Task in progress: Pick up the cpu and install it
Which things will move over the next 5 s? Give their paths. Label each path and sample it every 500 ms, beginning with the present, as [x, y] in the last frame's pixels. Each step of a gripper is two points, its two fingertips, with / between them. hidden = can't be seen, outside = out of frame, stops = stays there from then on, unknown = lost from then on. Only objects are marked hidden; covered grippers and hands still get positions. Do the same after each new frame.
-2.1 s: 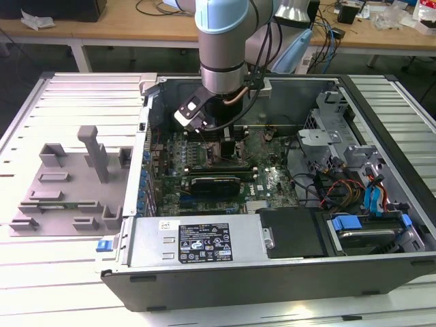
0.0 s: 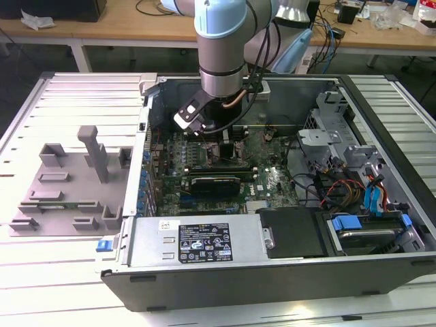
gripper: [225, 162]/[223, 148] [225, 163]/[223, 148] [226, 163]/[223, 147] [226, 161]/[223, 145] [227, 154]/[224, 138] [227, 154]/[224, 138] [226, 151]/[225, 142] [225, 147]/[225, 147] [221, 147]/[221, 147] [223, 148]/[223, 148] [225, 149]/[225, 148]

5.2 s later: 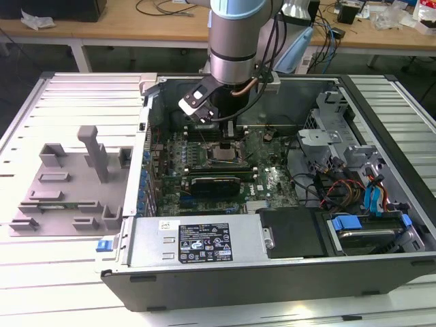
gripper: [225, 148]/[225, 148] [225, 148]/[225, 148] [225, 151]/[225, 151] [225, 151]/[225, 151] [224, 151]/[224, 151] [224, 151]/[224, 151] [224, 150]/[224, 149] [225, 142]/[225, 142] [226, 138]/[226, 138] [227, 136]/[227, 136] [227, 134]/[227, 133]

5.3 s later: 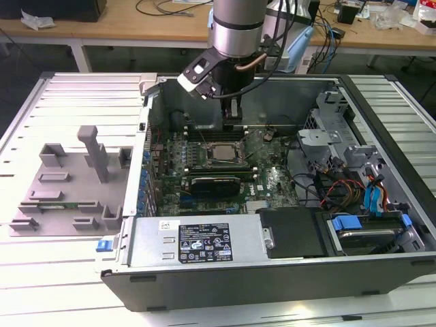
gripper: [227, 132]/[227, 132] [227, 129]/[227, 129] [233, 127]/[233, 127] [247, 127]/[247, 127] [260, 127]/[260, 127] [270, 127]/[270, 127] [270, 127]/[270, 127] [273, 130]/[273, 130] [272, 135]/[272, 135] [270, 141]/[270, 141] [270, 142]/[270, 142]

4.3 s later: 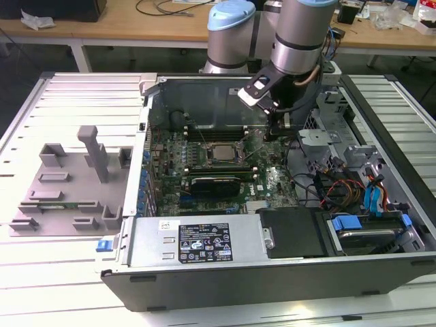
metal CPU socket retention bracket: [252, 145] [252, 145] [252, 145] [251, 145] [244, 144] [235, 147] [225, 153] stops
gripper: [271, 140]/[271, 140] [270, 142]/[270, 142] [269, 142]/[269, 142] [265, 142]/[265, 142] [258, 142]/[257, 141] [248, 141]/[248, 141] [238, 141]/[238, 141] [231, 141]/[231, 141] stops

